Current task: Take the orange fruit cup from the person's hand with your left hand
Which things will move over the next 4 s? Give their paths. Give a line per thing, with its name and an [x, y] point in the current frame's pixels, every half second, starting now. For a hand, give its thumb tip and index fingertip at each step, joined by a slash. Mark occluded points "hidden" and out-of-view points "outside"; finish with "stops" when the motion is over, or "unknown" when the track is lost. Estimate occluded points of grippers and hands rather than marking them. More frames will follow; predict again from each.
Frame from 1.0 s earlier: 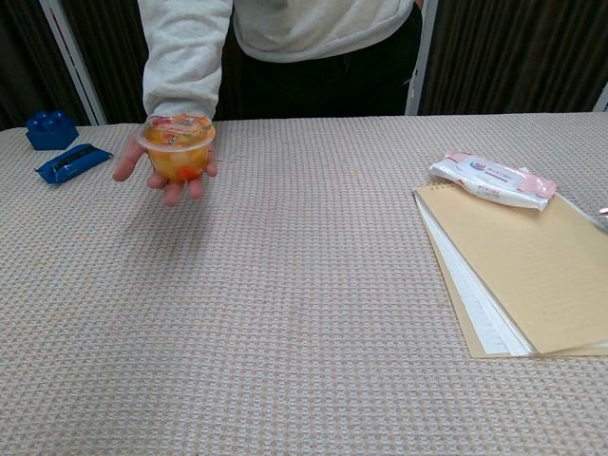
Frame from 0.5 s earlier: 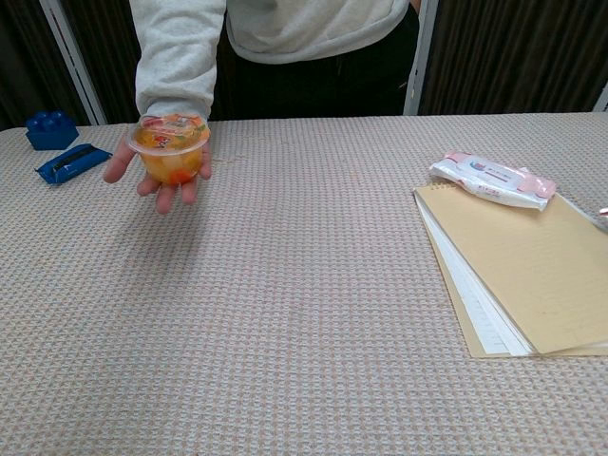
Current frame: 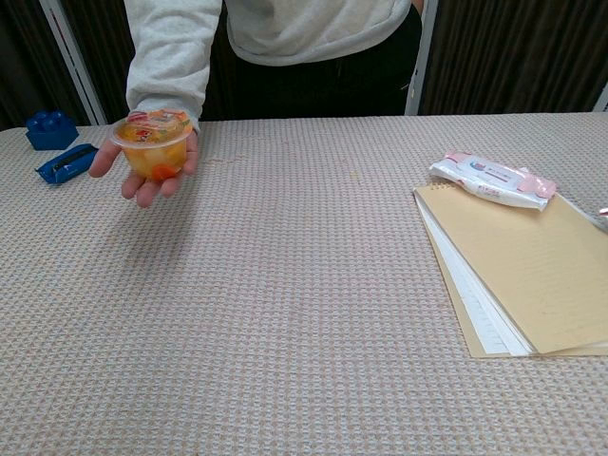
orange fruit cup: [152, 145] [154, 142] [152, 140] [148, 139] [157, 141] [161, 104] [27, 173] [19, 270] [39, 291]
left robot hand: outside [3, 150]/[65, 33] [105, 164]/[161, 77] [160, 170]/[206, 103] [183, 162]/[196, 138] [193, 129]/[203, 99] [39, 212]/[68, 173] [4, 299]/[64, 229] [0, 228]/[32, 160]
human hand: [95, 174]/[127, 195] [93, 172]/[130, 194] [91, 171]/[127, 196] [86, 170]/[124, 195] [99, 178]/[140, 201] [108, 175]/[152, 198] [101, 169]/[143, 193] [93, 166]/[138, 192] [88, 164]/[131, 189]

